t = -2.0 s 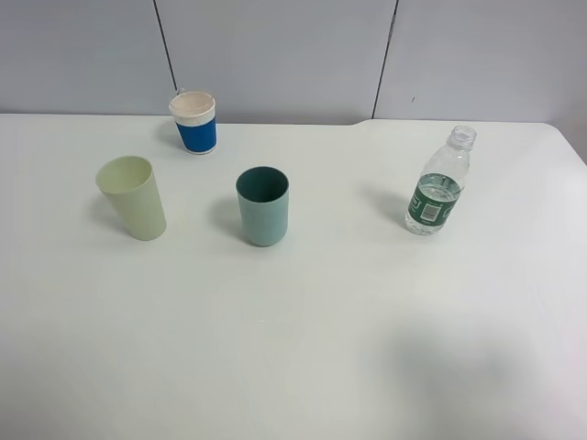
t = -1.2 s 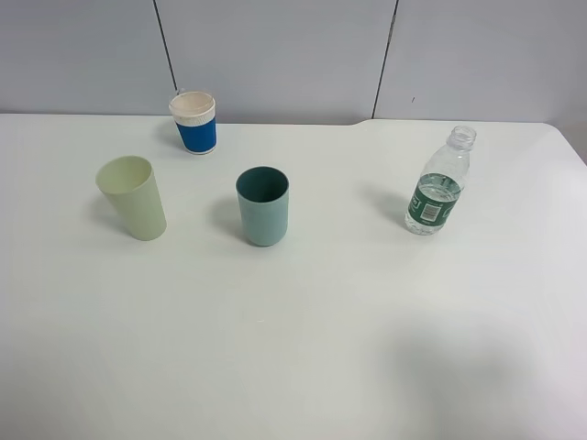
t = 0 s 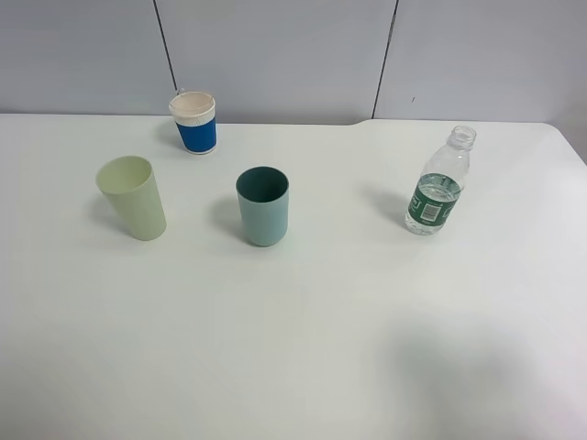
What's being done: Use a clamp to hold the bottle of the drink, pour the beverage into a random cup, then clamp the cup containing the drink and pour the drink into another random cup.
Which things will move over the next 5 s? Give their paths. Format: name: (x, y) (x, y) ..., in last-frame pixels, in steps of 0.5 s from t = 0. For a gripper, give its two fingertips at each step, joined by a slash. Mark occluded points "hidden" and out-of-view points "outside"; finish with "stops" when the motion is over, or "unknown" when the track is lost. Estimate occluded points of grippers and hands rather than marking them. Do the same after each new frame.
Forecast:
black robot gripper: outside outside outside outside outside outside (545, 190)/(524, 179) (478, 210)/(460, 198) (445, 246)/(431, 232) (420, 242)/(409, 226) (420, 221)/(410, 203)

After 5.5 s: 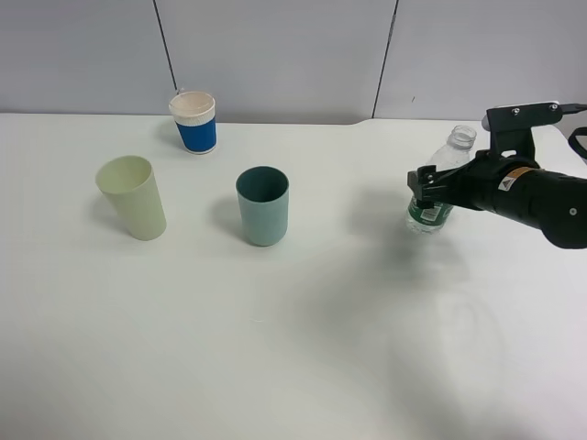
clear plastic bottle with green label: (439, 183) (439, 182) (438, 181) (433, 178) (425, 168) (440, 133) (450, 107) (425, 84) (391, 83) (344, 104) (313, 119)
black robot gripper: (419, 201)/(411, 180) (411, 214)/(404, 191) (404, 221)/(401, 197) (400, 222)/(403, 198) (394, 215)/(397, 190) (404, 186)/(406, 159) (414, 163)/(415, 139) (399, 153)/(396, 124) (374, 155)/(368, 124) (337, 170)/(334, 139) (316, 183)/(312, 149)

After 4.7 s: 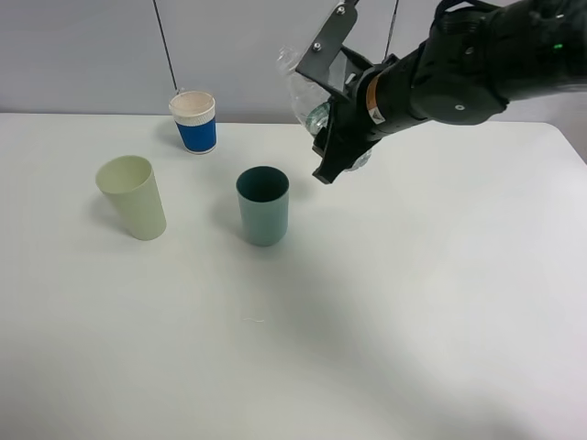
clear plastic bottle with green label: (323, 113) (307, 122) (311, 119) (314, 118) (318, 116) (321, 115) (321, 112) (320, 109) (321, 109) (323, 108) (326, 106)
black robot gripper: (320, 177)/(319, 145) (313, 186)/(308, 151) (333, 182)/(318, 149) (344, 180)/(325, 149) (354, 177)/(332, 148) (365, 174)/(339, 147) (367, 169)/(340, 143) (369, 163)/(340, 140) (373, 159)/(343, 138) (378, 156)/(347, 137) (383, 155)/(352, 135)

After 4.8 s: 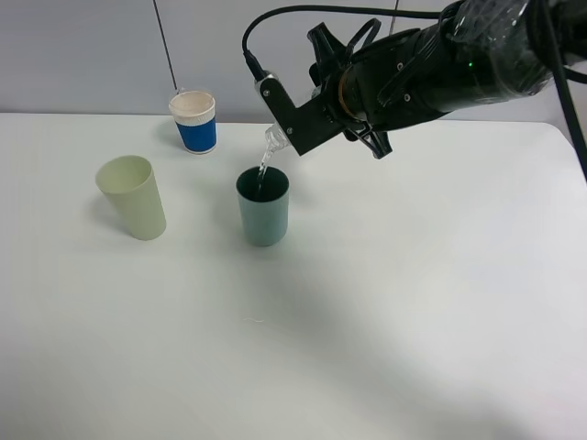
clear plastic bottle with green label: (326, 107) (327, 104) (327, 99) (327, 94) (325, 91) (325, 91) (324, 91) (322, 92) (319, 94) stops
black robot gripper: (382, 155)/(350, 136) (384, 154)/(353, 134) (386, 147)/(354, 127) (384, 140)/(353, 120) (382, 135)/(351, 115) (382, 134)/(351, 114) (380, 132)/(349, 113) (377, 128)/(346, 110) (373, 123)/(341, 107) (369, 133)/(338, 114) (364, 148)/(337, 126)

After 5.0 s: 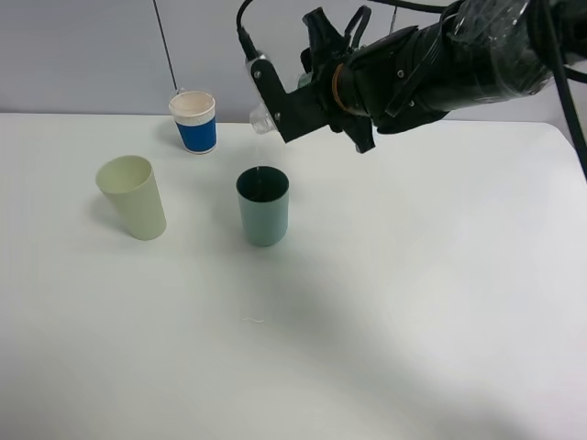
clear plastic bottle with green label: (315, 95) (331, 104) (347, 113) (356, 111) (359, 102) (371, 116) (384, 134) (384, 148) (382, 162) (382, 168) (382, 168)
black robot gripper: (364, 149)/(337, 126) (344, 151)/(335, 126) (324, 152)/(333, 126) (322, 152)/(334, 128) (332, 151)/(338, 130) (342, 165)/(347, 141) (351, 183)/(358, 153) (352, 196)/(354, 166) (351, 208)/(347, 180) (361, 182)/(353, 151) (380, 130)/(369, 95)

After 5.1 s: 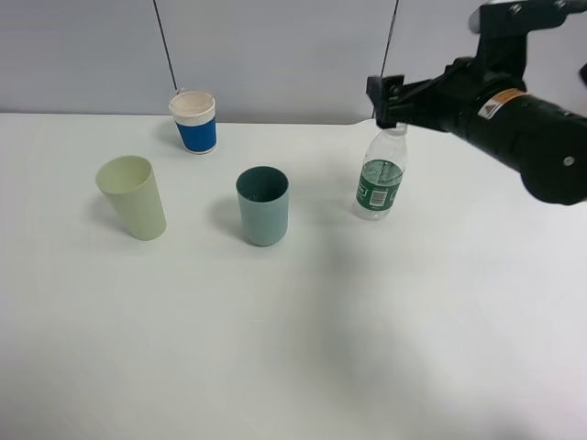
black robot gripper: (382, 122)/(371, 86) (473, 76)/(455, 27) (583, 93)/(545, 37) outside outside outside outside outside outside outside outside

